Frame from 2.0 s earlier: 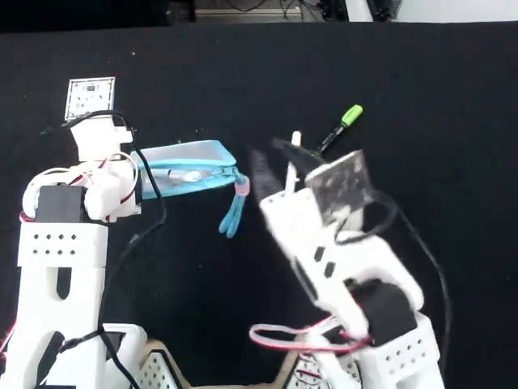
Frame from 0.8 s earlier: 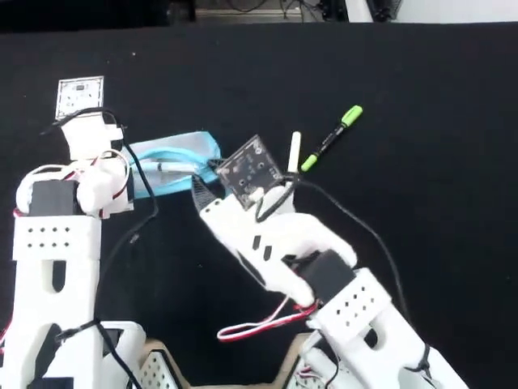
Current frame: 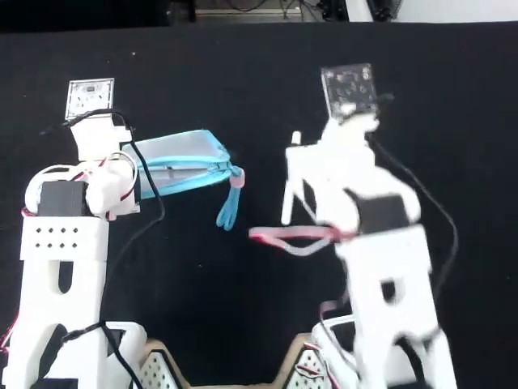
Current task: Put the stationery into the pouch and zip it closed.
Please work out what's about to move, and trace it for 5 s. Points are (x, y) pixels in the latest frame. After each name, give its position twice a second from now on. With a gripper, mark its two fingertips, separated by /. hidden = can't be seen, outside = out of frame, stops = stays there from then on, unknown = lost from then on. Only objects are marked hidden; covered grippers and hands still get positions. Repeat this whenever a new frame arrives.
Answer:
white pen: (291, 177) (291, 177) (294, 179) (297, 180) (304, 177) (299, 193) (262, 192) (219, 186) (198, 179) (192, 172) (180, 177)
right gripper: (312, 158)/(344, 154) (295, 151)/(325, 149) (298, 147)/(321, 146) (301, 143)/(317, 142) (304, 136)/(314, 136) (292, 144)/(303, 142) (258, 155)/(271, 147) (220, 166)/(235, 151) (202, 168)/(217, 151) (197, 163)/(211, 147) (184, 177)/(197, 162)

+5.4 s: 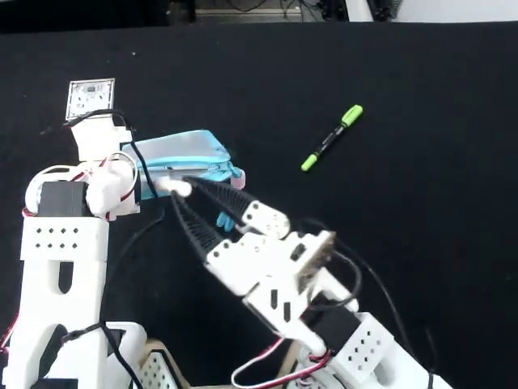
white pen: (168, 183) (170, 173) stops
green and black highlighter: (332, 138) (332, 138) (332, 138) (332, 138) (332, 137) (333, 136) (328, 135) (321, 132) (320, 171) (340, 195) hidden
right gripper: (172, 191)/(184, 178) (184, 193)/(199, 170) (251, 177)/(272, 171) (318, 161)/(345, 172) (329, 149)/(355, 162) (327, 137)/(350, 151) (322, 133)/(341, 141) (316, 134)/(329, 134) (316, 169)/(325, 165) (335, 195)/(345, 192) (331, 174)/(352, 167)

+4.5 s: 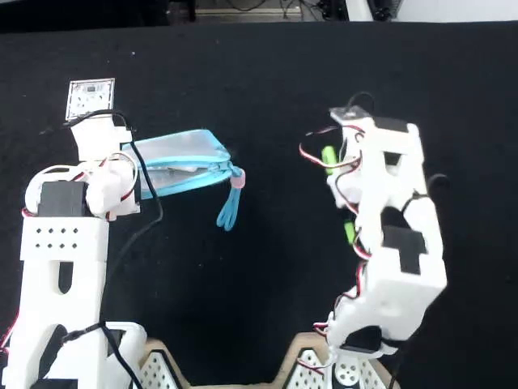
green and black highlighter: (340, 195) hidden (341, 201) (341, 202) (332, 207) (294, 198) (256, 187) (218, 177) (200, 169) (198, 170) (186, 177)
right gripper: (335, 195)/(345, 192) (331, 174)/(352, 167) (329, 178)/(344, 173) (329, 180)/(340, 175) (316, 180)/(329, 175) (271, 168)/(284, 161) (239, 171)/(253, 161) (207, 173)/(222, 160) (196, 172)/(211, 158) (204, 176)/(225, 154) (203, 183)/(227, 157)

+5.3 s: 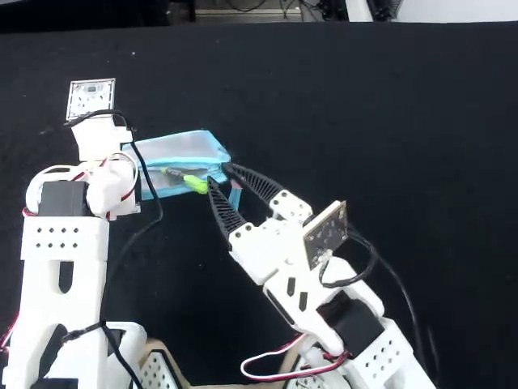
green and black highlighter: (185, 180) (181, 181) (180, 181) (181, 181) (184, 179) (184, 175) (179, 172) (173, 169) stops
right gripper: (208, 177)/(222, 164) (201, 190)/(221, 172) (188, 201)/(215, 171) (171, 207)/(195, 178) (177, 189)/(198, 170) (186, 179)/(202, 168) (205, 177)/(226, 164) (226, 177)/(256, 159) (231, 177)/(260, 156) (231, 177)/(259, 154) (231, 178)/(256, 155)

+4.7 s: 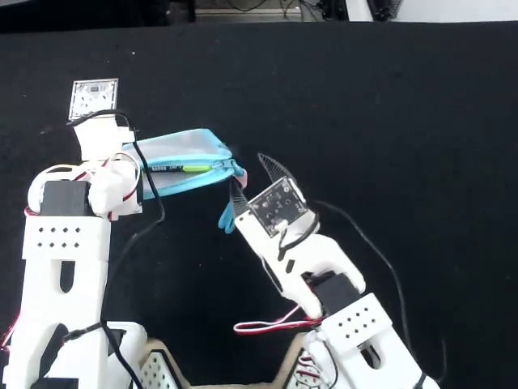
green and black highlighter: (172, 169) (171, 173) (167, 175) stops
right gripper: (231, 177)/(258, 153) (231, 179)/(255, 156) (234, 180)/(248, 165) (243, 183)/(254, 171) (240, 184)/(256, 169) (229, 181)/(244, 165) (220, 181)/(234, 166) (213, 197)/(228, 185) (206, 212)/(221, 203) (209, 211)/(229, 195) (209, 211)/(227, 194)

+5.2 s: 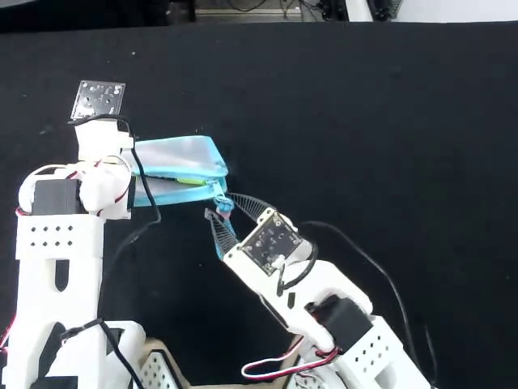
translucent blue zipper pouch: (176, 170) (176, 170) (176, 170) (174, 170) (169, 161) (162, 156) (163, 158) (169, 160) (173, 159) (175, 156) (176, 154)
green and black highlighter: (167, 178) (166, 177) (166, 177) (165, 176) (162, 163) (160, 159) (161, 162) (167, 164) (176, 164) hidden hidden
left gripper: (122, 171)/(128, 172) (122, 171)/(128, 172) (122, 170)/(128, 171) (120, 168)/(125, 169) (110, 156)/(117, 155) (70, 157)/(95, 152) (68, 174)/(107, 174) (83, 178)/(126, 185) (88, 166)/(130, 174) (89, 165)/(131, 170) (90, 165)/(131, 168)
right gripper: (209, 211)/(226, 193) (218, 194)/(232, 179) (224, 192)/(234, 181) (227, 186)/(234, 179) (220, 159)/(227, 151) (211, 127)/(219, 120) (211, 119)/(220, 113) (211, 142)/(219, 134) (204, 176)/(212, 166) (193, 181)/(201, 171) (187, 184)/(195, 173)

